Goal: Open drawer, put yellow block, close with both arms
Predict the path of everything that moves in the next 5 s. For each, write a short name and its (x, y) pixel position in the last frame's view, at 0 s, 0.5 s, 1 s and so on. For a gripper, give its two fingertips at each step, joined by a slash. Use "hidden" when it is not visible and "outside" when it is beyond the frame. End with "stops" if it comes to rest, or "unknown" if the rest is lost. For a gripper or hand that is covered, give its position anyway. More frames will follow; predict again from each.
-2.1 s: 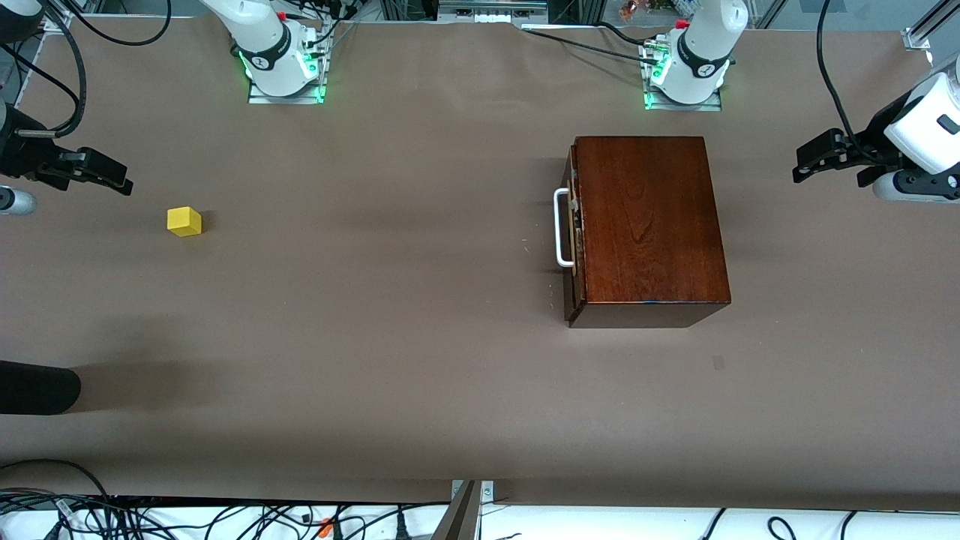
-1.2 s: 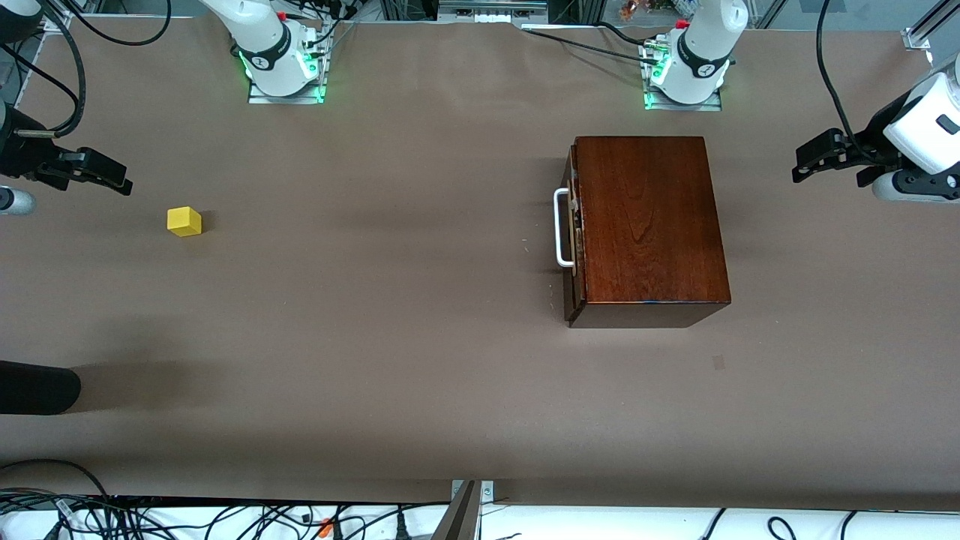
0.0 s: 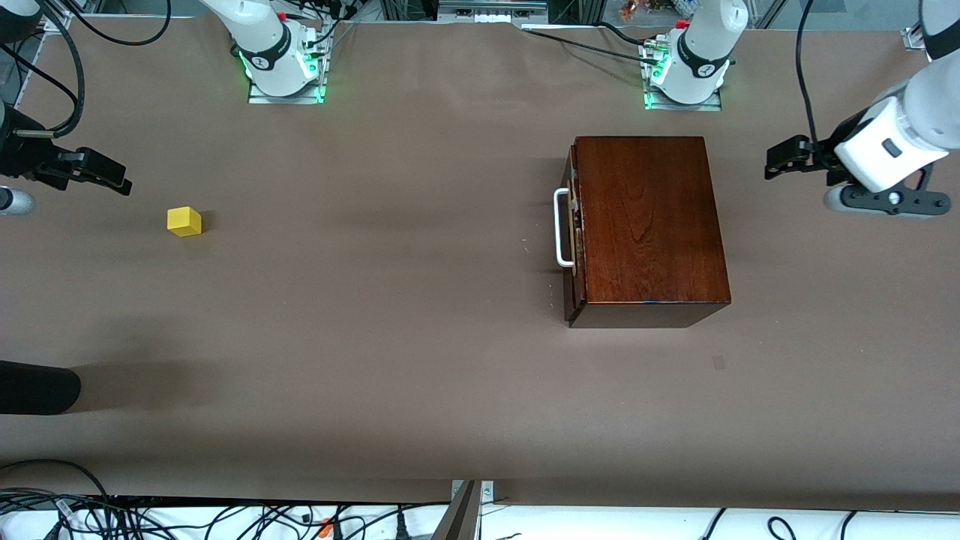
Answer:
robot's left gripper: (770, 173)/(828, 179) (688, 200)/(742, 208) (571, 221)/(620, 229) (530, 222)/(574, 228) (528, 224)/(571, 230) (529, 226)/(571, 232) (524, 228)/(565, 234) (524, 230)/(565, 235) (520, 231)/(561, 231) (528, 230)/(568, 228) (526, 226)/(565, 225)

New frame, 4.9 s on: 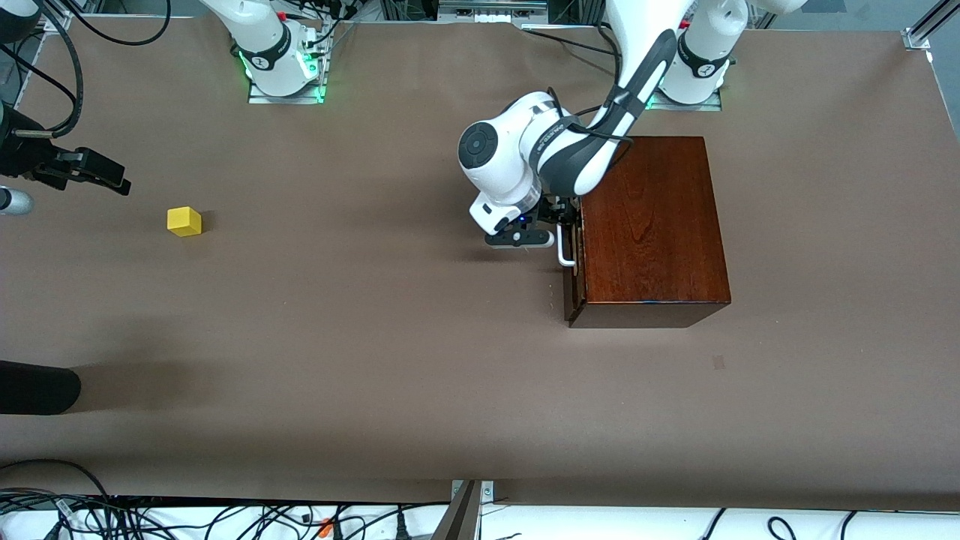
wooden drawer with white handle: (631, 226) (621, 226) (611, 226) (602, 226) (596, 226) (588, 226) (581, 226) stops
robot's left gripper: (526, 227)/(565, 225) (523, 228)/(562, 227) (504, 232)/(544, 232) (487, 231)/(528, 231) (482, 233)/(523, 232) (469, 229)/(509, 230) (469, 228)/(509, 229) (476, 216)/(519, 215) (535, 214)/(587, 210) (664, 209)/(723, 210) (768, 210)/(827, 212)
robot's right gripper: (67, 184)/(125, 188) (67, 184)/(125, 188) (67, 184)/(125, 188) (67, 184)/(124, 188) (66, 184)/(123, 188) (65, 184)/(122, 188) (63, 183)/(120, 188) (6, 177)/(64, 179) (56, 191)/(104, 190) (122, 209)/(164, 205) (149, 221)/(188, 217)

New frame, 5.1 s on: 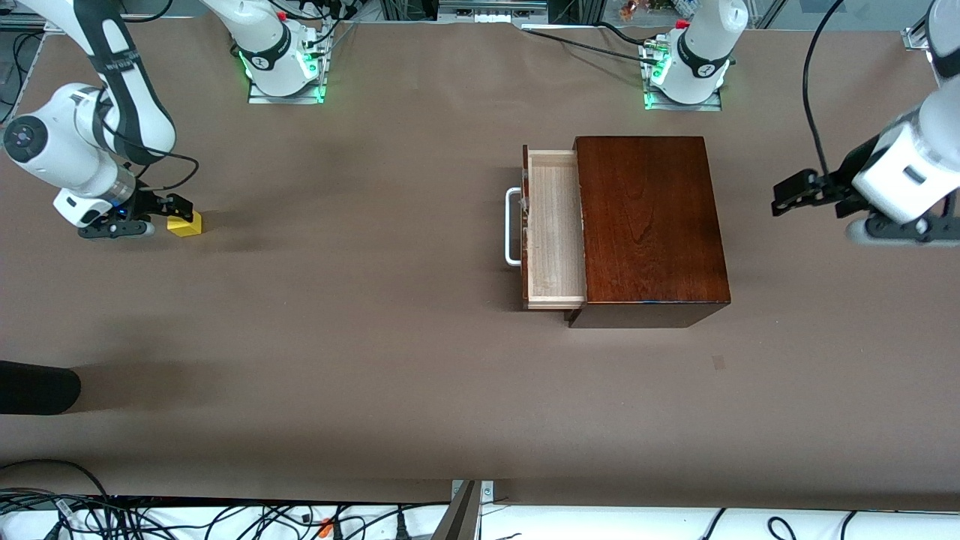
yellow block: (185, 222) (185, 222) (170, 219) (124, 207) (141, 190) (275, 184) (409, 178) (490, 180) (522, 188) (550, 196) (552, 200)
robot's left gripper: (775, 209)/(835, 210) (789, 197)/(848, 197) (788, 195)/(847, 195) stops
robot's right gripper: (152, 221)/(191, 218) (167, 224)/(203, 223) (174, 225)/(196, 224) (119, 209)/(143, 209) (131, 192)/(158, 200) (275, 177)/(296, 198) (420, 163)/(431, 189) (511, 162)/(515, 187) (551, 171)/(553, 195) (552, 181)/(554, 204) (555, 182)/(557, 212)

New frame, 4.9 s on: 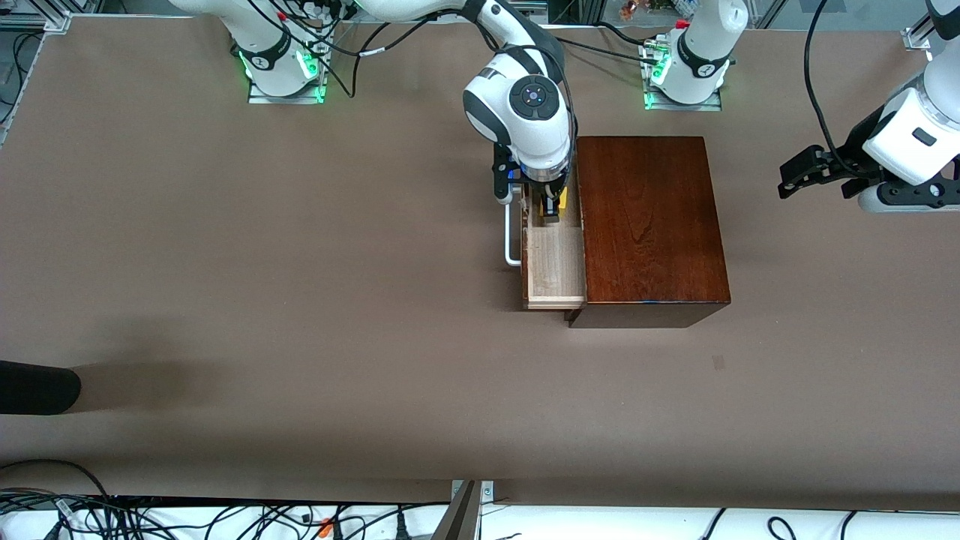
wooden drawer with white handle: (581, 226) (581, 226) (581, 226) (581, 226) (581, 226) (581, 226) (581, 226) (581, 226) (584, 226) (610, 226) (624, 226)
robot's left gripper: (783, 192)/(842, 192) (783, 192)/(842, 192) (782, 192)/(841, 191) (780, 192)/(839, 191) (697, 194)/(754, 200) (565, 170)/(607, 200) (476, 183)/(489, 227) (482, 205)/(475, 244) (502, 203)/(496, 243) (530, 210)/(526, 251) (545, 218)/(542, 259)
robot's right gripper: (555, 184)/(556, 211) (544, 171)/(545, 213) (437, 160)/(453, 208) (256, 162)/(298, 199) (121, 160)/(178, 180) (60, 168)/(120, 175) stops

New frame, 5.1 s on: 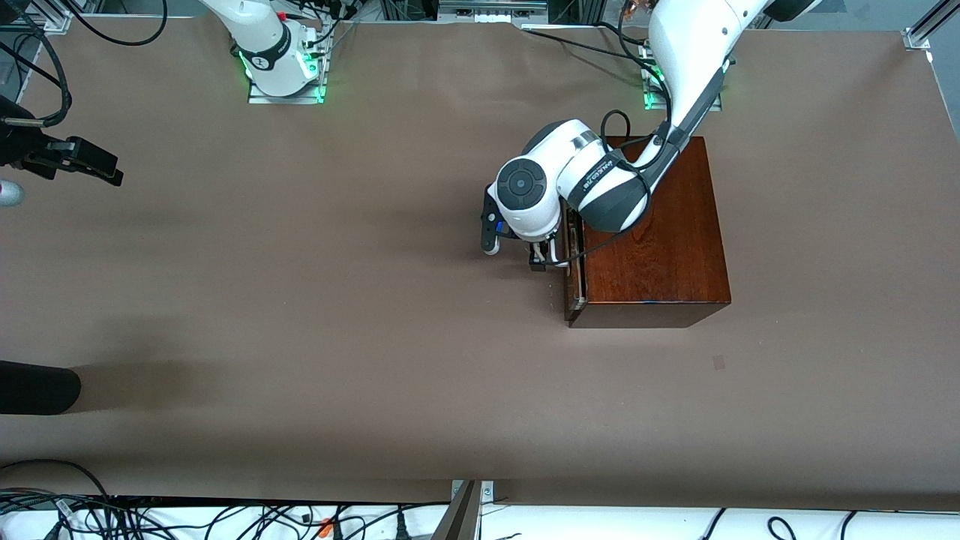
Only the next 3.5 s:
robot's left gripper: (545, 218)/(543, 259) (551, 219)/(549, 260) (548, 212)/(553, 255) (547, 183)/(579, 219) (635, 188)/(687, 217) (749, 220)/(810, 236) (793, 196)/(856, 203) (798, 197)/(859, 202)

